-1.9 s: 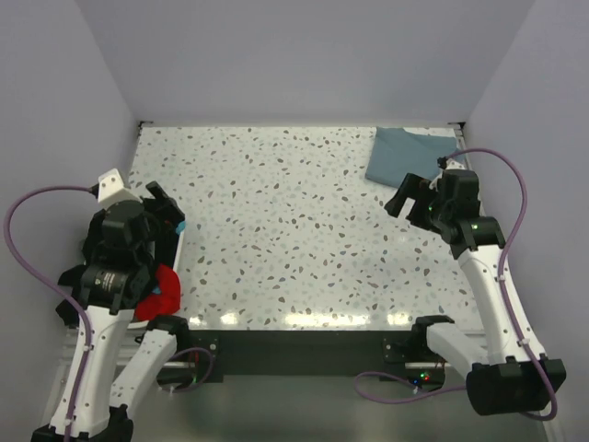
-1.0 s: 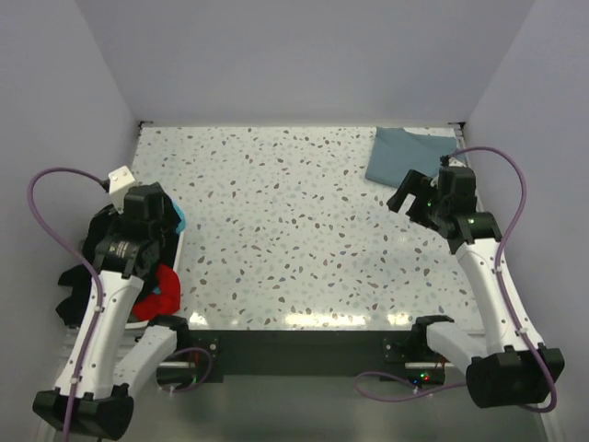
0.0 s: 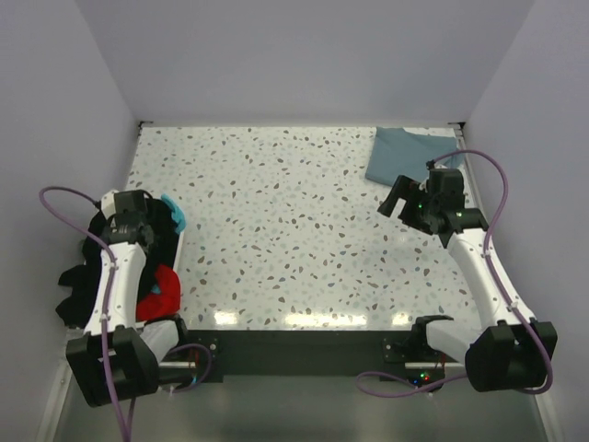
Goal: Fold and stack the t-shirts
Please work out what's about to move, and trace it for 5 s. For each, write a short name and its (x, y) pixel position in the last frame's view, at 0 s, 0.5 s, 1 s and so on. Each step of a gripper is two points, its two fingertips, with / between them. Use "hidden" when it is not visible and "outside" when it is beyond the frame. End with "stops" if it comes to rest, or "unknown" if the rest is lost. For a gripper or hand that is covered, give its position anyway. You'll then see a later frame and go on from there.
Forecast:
black t-shirt: (118, 260) (142, 204) (184, 181) (256, 207) (312, 226) (315, 224) (318, 223) (318, 223) (301, 209) (304, 206) (311, 216)
robot's left gripper: (140, 247)/(140, 247) (125, 171)/(125, 171) (143, 72)/(144, 71) (255, 98)/(255, 98) (242, 234)/(261, 234) (244, 271)/(263, 272) (255, 268)/(273, 268) (265, 268)/(265, 268) (227, 201)/(227, 201) (186, 142)/(186, 142) (226, 138)/(237, 136)
robot's right gripper: (380, 208)/(408, 220) (381, 205)/(408, 217) (382, 197)/(408, 210) (384, 197)/(411, 211) (384, 218)/(411, 232) (371, 241)/(397, 254) (360, 251)/(385, 261) (370, 253)/(371, 253) (381, 206)/(381, 206) (451, 175)/(451, 175) (428, 190)/(428, 190)

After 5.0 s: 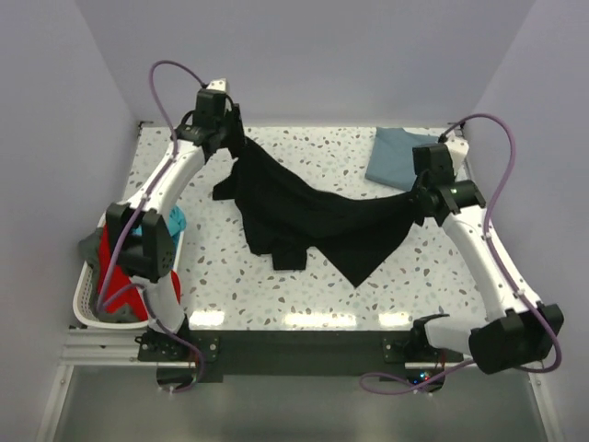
robot's left gripper: (225, 138)/(242, 135) (234, 205)/(256, 203) (240, 235)/(261, 231) (258, 237)/(258, 237) (255, 231)/(264, 229) (250, 239)/(269, 239) (257, 230)/(257, 230) (254, 213)/(254, 213) (237, 203)/(242, 203) (223, 234)/(242, 233) (230, 252)/(248, 251)
robot's right gripper: (427, 193)/(427, 193) (394, 231)/(419, 240) (383, 254)/(407, 264) (382, 253)/(405, 263) (381, 251)/(404, 262) (382, 251)/(405, 261) (383, 252)/(406, 262) (381, 253)/(404, 264) (382, 253)/(405, 264) (382, 258)/(405, 269) (369, 253)/(394, 265)

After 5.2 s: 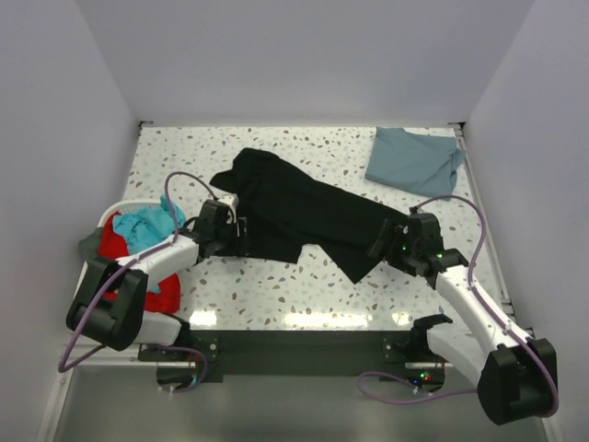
black t-shirt: (306, 216) (306, 216) (306, 216) (309, 215) (297, 211) (290, 213) (290, 213) (289, 216) (288, 219) stops
robot's left gripper: (232, 250)/(250, 249) (236, 246)/(248, 246) (239, 247)/(244, 247) (240, 247)/(240, 247) (194, 163)/(194, 163) (203, 196)/(203, 196) (208, 199)/(208, 199) (208, 204)/(208, 204) (203, 204)/(203, 204) (196, 204)/(196, 204) (202, 204)/(202, 204)
robot's right gripper: (367, 251)/(392, 263) (370, 249)/(394, 262) (372, 253)/(397, 266) (383, 261)/(409, 276) (391, 251)/(418, 266) (367, 263)/(389, 272) (356, 268)/(378, 276) (361, 268)/(361, 268) (372, 258)/(372, 258) (390, 235)/(390, 235) (383, 224)/(408, 235)

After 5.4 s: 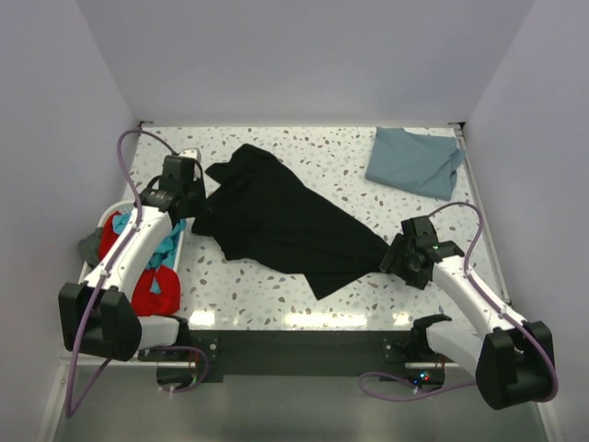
robot's left gripper: (204, 209)/(204, 209) (205, 217)/(205, 217) (203, 207)/(203, 207) (201, 194)/(201, 194) (202, 186)/(202, 186) (206, 182)/(206, 182) stops
robot's right gripper: (384, 269)/(406, 281) (384, 268)/(403, 279) (387, 235)/(388, 236) (376, 214)/(376, 214) (373, 211)/(387, 215) (383, 234)/(402, 241) (376, 256)/(392, 261) (371, 243)/(385, 248) (371, 243)/(384, 247) (379, 243)/(380, 244) (381, 238)/(384, 239)

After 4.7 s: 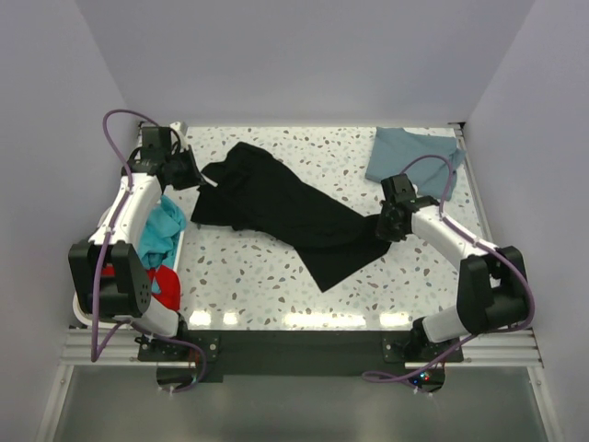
black t-shirt: (286, 212) (285, 212) (291, 208) (297, 205) (304, 202) (302, 208) (303, 215) (303, 220) (302, 214) (303, 201) (301, 191)
robot's left gripper: (204, 181)/(204, 181) (204, 182)/(204, 182) (202, 170)/(202, 170) (196, 111)/(196, 111) (205, 148)/(205, 148) (203, 157)/(203, 157) (205, 176)/(205, 176) (206, 184)/(206, 184) (206, 183)/(206, 183) (187, 143)/(187, 143) (151, 105)/(151, 105)
robot's right gripper: (381, 237)/(384, 238) (381, 244)/(381, 244) (385, 206)/(385, 206) (382, 162)/(382, 162) (371, 249)/(371, 249) (376, 242)/(376, 242) (373, 270)/(382, 273) (369, 273)/(381, 275) (374, 272)/(375, 272) (384, 203)/(384, 203) (415, 162)/(415, 162)

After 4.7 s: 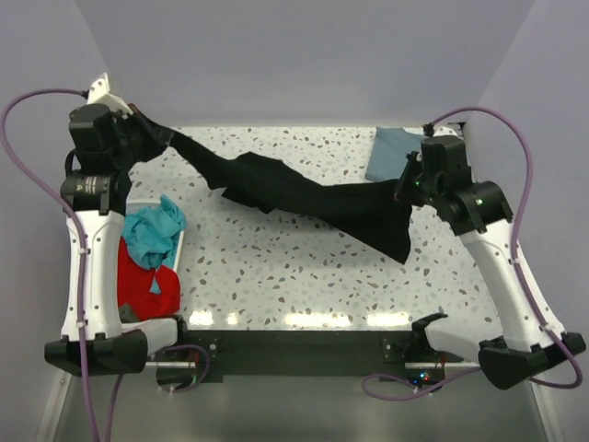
black t-shirt: (304, 194) (299, 188) (285, 185) (273, 186) (296, 251) (302, 258) stops
robot's left gripper: (170, 130)/(170, 130) (158, 98)/(158, 98) (117, 67)/(117, 67) (87, 57)/(87, 57) (195, 149)/(195, 149) (210, 170)/(210, 170) stops
robot's right gripper: (396, 187)/(396, 187) (411, 141)/(411, 141) (450, 151)/(450, 151) (454, 154)/(454, 154) (399, 201)/(399, 201) (380, 207)/(395, 213) (376, 237)/(384, 240) (380, 233)/(389, 236) (381, 237)/(389, 240) (382, 240)/(387, 242) (388, 237)/(388, 237)

